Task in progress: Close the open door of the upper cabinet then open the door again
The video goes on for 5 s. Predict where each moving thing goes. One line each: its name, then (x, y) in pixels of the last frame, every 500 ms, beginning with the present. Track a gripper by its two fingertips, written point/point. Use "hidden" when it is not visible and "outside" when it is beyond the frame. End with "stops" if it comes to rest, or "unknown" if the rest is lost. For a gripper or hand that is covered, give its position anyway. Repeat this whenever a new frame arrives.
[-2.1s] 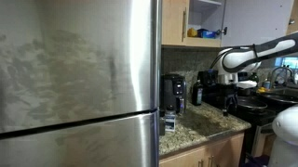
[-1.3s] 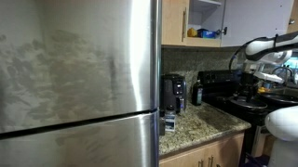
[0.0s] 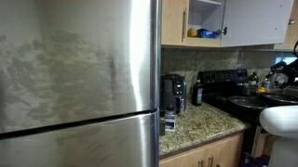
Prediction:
wooden cabinet door with white inner face: (256, 22) (256, 22) (256, 22) (256, 22) (256, 22) (255, 22) (253, 22) (241, 21) (226, 22) (217, 22) (216, 22)
gripper: (280, 88)/(267, 78) (293, 72)/(283, 60) outside/(296, 49) outside outside outside (281, 22)/(287, 6) (263, 25)/(266, 10) (243, 44)/(238, 30) (242, 43)/(238, 28) (231, 31)/(229, 17)

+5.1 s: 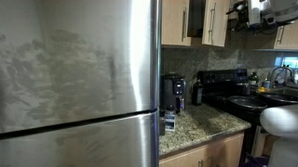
wooden cabinet door with white inner face: (216, 22) (213, 22) (211, 23) (209, 23) stops
gripper: (229, 30)/(228, 15) (222, 26)/(220, 12) (216, 26)/(212, 14) (216, 23)/(212, 11) (219, 27)/(212, 17) (217, 34)/(207, 26) (211, 33)/(199, 28) (211, 30)/(198, 28) (210, 27)/(197, 27) (206, 27)/(193, 27) (204, 25)/(192, 25)

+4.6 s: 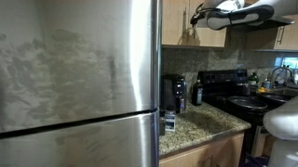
wooden cabinet door with white inner face: (207, 23) (207, 23) (207, 23) (207, 23) (207, 23) (208, 23) (211, 23) (215, 22) (220, 22) (226, 22) (228, 22)
gripper: (205, 26)/(193, 26) (204, 25)/(192, 25) (204, 24)/(192, 23) (202, 23)/(194, 23) (197, 23)/(194, 23) (198, 23)/(196, 22) (207, 21)/(204, 20) (216, 19)/(213, 19) (220, 18)/(217, 18) (238, 16)/(235, 15) (238, 15)/(235, 15)

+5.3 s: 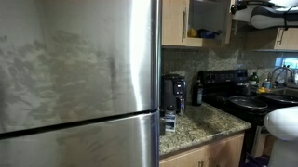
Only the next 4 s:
wooden cabinet door with white inner face: (229, 22) (236, 22) (242, 22) (248, 22) (248, 22) (248, 22) (248, 22) (248, 22) (251, 22)
gripper: (239, 16)/(236, 15) (250, 15)/(247, 14) outside/(295, 32) (280, 57)/(277, 57) (251, 66)/(243, 66) (244, 32)/(230, 34) (250, 16)/(233, 17) (255, 15)/(239, 13) (260, 16)/(245, 13)

